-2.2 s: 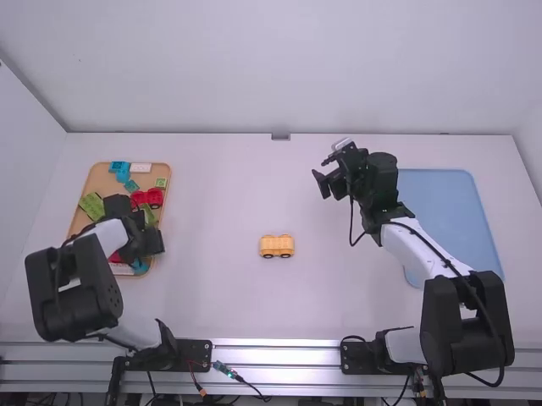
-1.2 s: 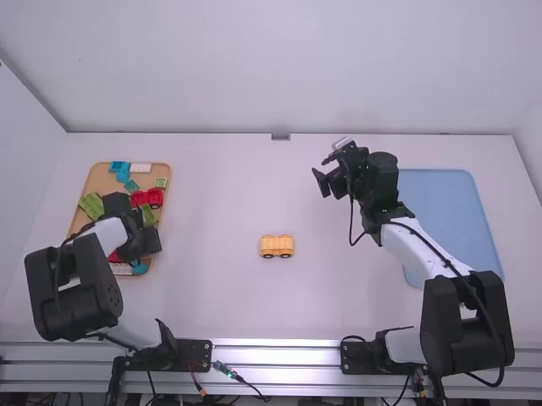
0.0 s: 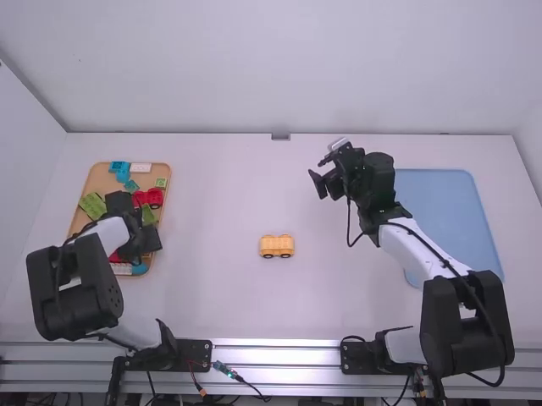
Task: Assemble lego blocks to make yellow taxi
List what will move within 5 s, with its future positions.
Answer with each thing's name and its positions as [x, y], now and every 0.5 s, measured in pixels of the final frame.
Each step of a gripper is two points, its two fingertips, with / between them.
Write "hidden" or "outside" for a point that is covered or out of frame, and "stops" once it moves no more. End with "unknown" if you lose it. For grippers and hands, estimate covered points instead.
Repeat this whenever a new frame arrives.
yellow lego roof brick: hidden hidden hidden hidden hidden hidden hidden hidden [195, 191] [223, 192] [250, 193]
robot's left gripper: [135, 253]/[155, 246] [127, 249]/[150, 241] [133, 252]/[153, 245] [133, 252]/[152, 245] [135, 250]/[151, 244] [135, 249]/[148, 245] [139, 252]/[148, 248] [137, 246]/[146, 243] [159, 204]/[168, 203] [228, 188]/[234, 194] [252, 188]/[254, 196]
robot's right gripper: [309, 171]/[339, 150] [309, 171]/[339, 150] [309, 171]/[339, 150] [309, 171]/[339, 150] [309, 171]/[339, 150] [309, 170]/[339, 149] [309, 170]/[339, 149] [309, 171]/[339, 150] [314, 168]/[344, 153] [288, 187]/[301, 163] [275, 206]/[274, 179]

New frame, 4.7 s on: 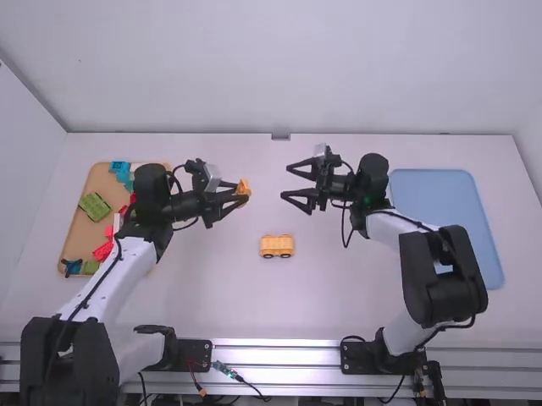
yellow lego roof brick: [242, 192] [256, 194] [266, 200] [269, 201] [269, 199] [270, 198] [286, 193] [305, 207] [325, 230] [328, 243] [324, 247]
robot's left gripper: [241, 188]/[245, 196] [259, 189]/[260, 197] [269, 197]/[269, 204] [271, 197]/[271, 205] [271, 194]/[271, 207] [270, 187]/[271, 216] [262, 192]/[271, 212] [247, 177]/[265, 197] [237, 172]/[258, 193] [232, 174]/[253, 194] [230, 175]/[252, 194]
robot's right gripper: [282, 195]/[287, 169] [272, 208]/[270, 183] [274, 204]/[272, 183] [271, 202]/[270, 189] [271, 198]/[270, 193] [273, 196]/[273, 189] [290, 182]/[291, 177] [293, 201]/[298, 198] [320, 229]/[324, 223] [319, 242]/[321, 235] [316, 253]/[317, 246]

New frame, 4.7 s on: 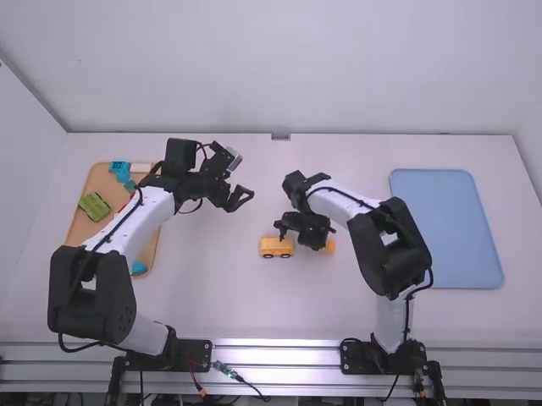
robot's left gripper: [230, 175]/[252, 194] [230, 175]/[251, 195] [230, 175]/[251, 195] [241, 185]/[253, 213] [256, 212]/[259, 247] [267, 233]/[267, 266] [270, 234]/[269, 266] [270, 235]/[269, 268] [272, 233]/[271, 265] stops
robot's right gripper: [315, 246]/[317, 239] [313, 257]/[317, 238] [307, 253]/[315, 224] [309, 239]/[316, 204] [318, 260]/[324, 226] [321, 264]/[326, 231] [320, 258]/[323, 231] [321, 256]/[322, 236] stops

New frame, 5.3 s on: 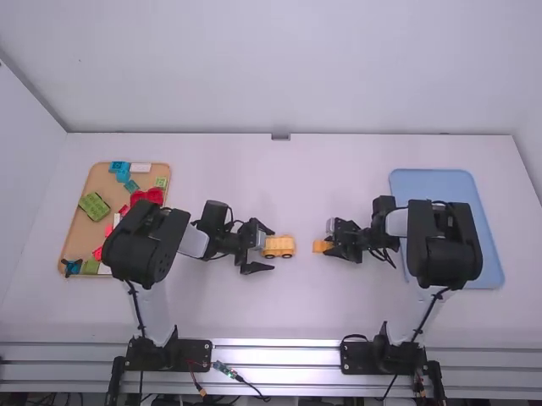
yellow lego roof brick: [324, 247] [321, 247] [318, 247] [316, 246] [309, 243] [296, 241] [295, 232] [289, 241] [286, 242] [284, 240] [280, 240]
robot's left gripper: [275, 235]/[274, 267] [277, 229]/[277, 261] [283, 230]/[284, 262] [284, 236]/[285, 260] stops
robot's right gripper: [324, 252]/[324, 241] [322, 251]/[322, 242] [318, 251]/[318, 242] [317, 250]/[317, 241] [311, 247]/[310, 237] [298, 245]/[297, 236] [294, 236]/[294, 226] [287, 246]/[286, 236] [284, 247]/[283, 238] [282, 247]/[281, 238] [278, 247]/[277, 238]

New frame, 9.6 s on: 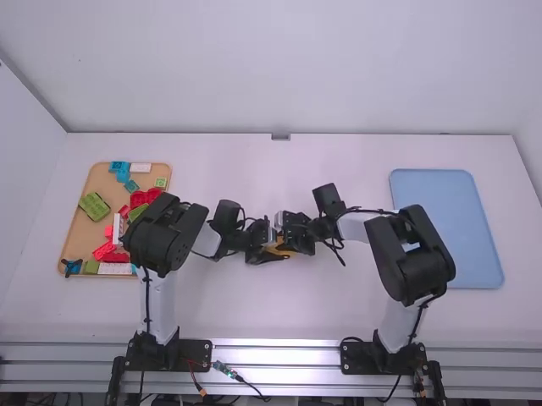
yellow lego car base with wheels: [277, 247] [278, 246] [278, 246] [278, 245] [276, 244] [276, 244] [275, 244] [274, 244] [281, 240] [323, 219] [384, 205]
yellow lego roof brick: [278, 240] [278, 240] [278, 240] [278, 239] [276, 239] [276, 239] [275, 239] [274, 239] [281, 234] [322, 213] [384, 200]
robot's left gripper: [283, 238]/[283, 256] [283, 238]/[283, 256] [283, 238]/[284, 256] [283, 236]/[284, 253] [283, 230]/[285, 261] [277, 223]/[280, 255] [255, 210]/[259, 243] [243, 205]/[248, 237] [243, 205]/[248, 237] [248, 206]/[253, 239] [252, 199]/[257, 233]
robot's right gripper: [277, 248]/[277, 239] [277, 248]/[277, 239] [278, 253]/[278, 239] [285, 250]/[286, 230] [297, 252]/[298, 222] [290, 259]/[294, 226] [286, 255]/[291, 225] [270, 258]/[272, 226] [270, 249]/[272, 233] [304, 222]/[311, 207] [393, 202]/[410, 196]

